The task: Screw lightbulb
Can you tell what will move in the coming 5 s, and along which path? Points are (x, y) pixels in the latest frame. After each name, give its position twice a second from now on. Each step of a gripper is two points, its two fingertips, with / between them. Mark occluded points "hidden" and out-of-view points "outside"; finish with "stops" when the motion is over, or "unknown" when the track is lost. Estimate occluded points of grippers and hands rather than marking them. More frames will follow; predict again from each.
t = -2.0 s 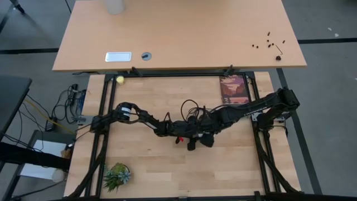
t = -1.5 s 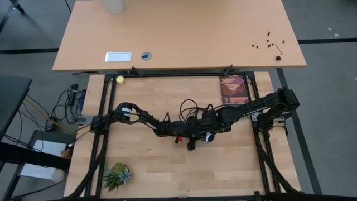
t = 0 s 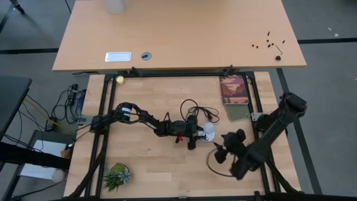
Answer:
robot's right gripper: (214, 142)/(221, 135) (216, 138)/(221, 131) (207, 139)/(212, 131) (206, 146)/(209, 139) (210, 143)/(213, 136) (210, 140)/(215, 131) (202, 139)/(208, 128) (202, 137)/(207, 129) (200, 129)/(205, 123) (198, 135)/(204, 126) (205, 141)/(209, 128)

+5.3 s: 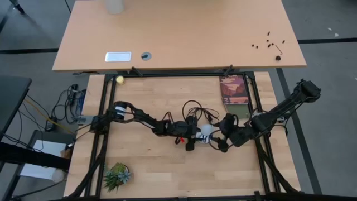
black bundled power cord: (204, 116) (204, 116) (204, 116) (204, 116) (205, 116) (207, 118) (209, 120) stops
robot's left gripper: (203, 131)/(203, 138) (201, 129)/(201, 137) (197, 126)/(197, 134) (197, 124)/(197, 132) (199, 122)/(199, 131) (198, 120)/(198, 128) (197, 121)/(197, 129) (193, 128)/(192, 136) (200, 132)/(199, 140) (203, 133)/(203, 141) (206, 132)/(206, 139)
robot's right gripper: (209, 138)/(213, 126) (212, 137)/(215, 125) (209, 143)/(212, 131) (205, 142)/(209, 131) (204, 142)/(207, 130) (203, 145)/(206, 133) (204, 145)/(207, 132) (208, 145)/(211, 133) (206, 143)/(210, 132) (207, 142)/(211, 131) (208, 141)/(213, 130)

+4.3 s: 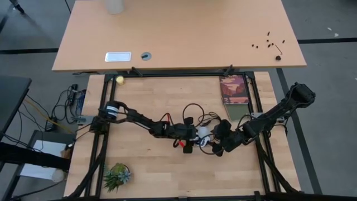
white light bulb: (203, 132) (206, 131) (209, 131) (204, 124) (203, 124) (203, 124) (204, 124) (205, 123) (205, 125) (205, 126) (205, 129)
chrome lamp base: (201, 138) (202, 137) (202, 136) (203, 131) stops
robot's left gripper: (202, 132)/(202, 140) (206, 132)/(206, 140) (206, 131)/(206, 138) (204, 123)/(206, 129) (204, 124)/(206, 130) (203, 124)/(205, 130) (203, 124)/(205, 130) (204, 124)/(206, 130) (204, 124)/(206, 131) (204, 126)/(206, 133) (206, 129)/(206, 136)
robot's right gripper: (207, 143)/(211, 132) (208, 142)/(212, 132) (207, 140)/(214, 131) (200, 135)/(209, 127) (198, 129)/(208, 123) (198, 131)/(208, 124) (201, 126)/(212, 119) (201, 128)/(211, 120) (200, 126)/(211, 119) (200, 127)/(208, 121) (202, 131)/(208, 126)

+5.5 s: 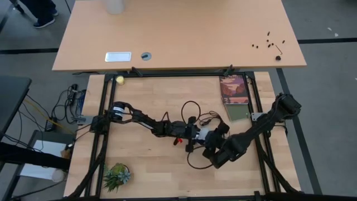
black bundled power cord: (211, 119) (212, 118) (213, 117) (214, 117) (216, 118) (219, 119) (220, 120) (219, 121) stops
robot's left gripper: (206, 134)/(205, 141) (206, 134)/(205, 141) (204, 126)/(205, 133) (203, 125)/(205, 131) (203, 124)/(205, 130) (203, 124)/(205, 130) (204, 124)/(206, 130) (206, 127)/(207, 133) (206, 128)/(207, 134) stops
robot's right gripper: (204, 139)/(208, 132) (207, 144)/(210, 134) (205, 141)/(213, 133) (203, 129)/(211, 123) (197, 130)/(206, 123) (198, 128)/(206, 121) (200, 128)/(207, 122) (202, 131)/(204, 121) (208, 131)/(201, 123) (209, 132)/(201, 126) (210, 137)/(202, 124)

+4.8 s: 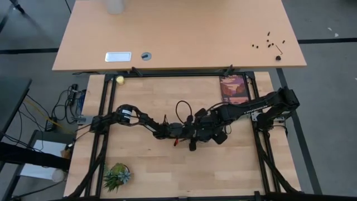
robot's right gripper: (209, 135)/(201, 126) (212, 136)/(208, 122) (206, 136)/(213, 123) (200, 135)/(210, 125) (201, 132)/(208, 125) (206, 137)/(204, 127) (210, 131)/(200, 127) (203, 139)/(198, 124) (202, 135)/(211, 123) (199, 133)/(211, 128) (200, 132)/(208, 129)

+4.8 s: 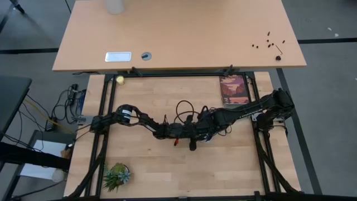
black bundled power cord: (219, 125) (219, 125) (218, 124) (216, 121) (214, 118) stops
robot's right gripper: (200, 133)/(209, 129) (202, 135)/(207, 126) (212, 129)/(203, 123) (216, 132)/(208, 123) (221, 135)/(218, 123) (214, 139)/(218, 129) (205, 135)/(210, 126) (210, 132)/(214, 123) (207, 137)/(209, 129) (208, 132)/(210, 125) (210, 139)/(211, 131)

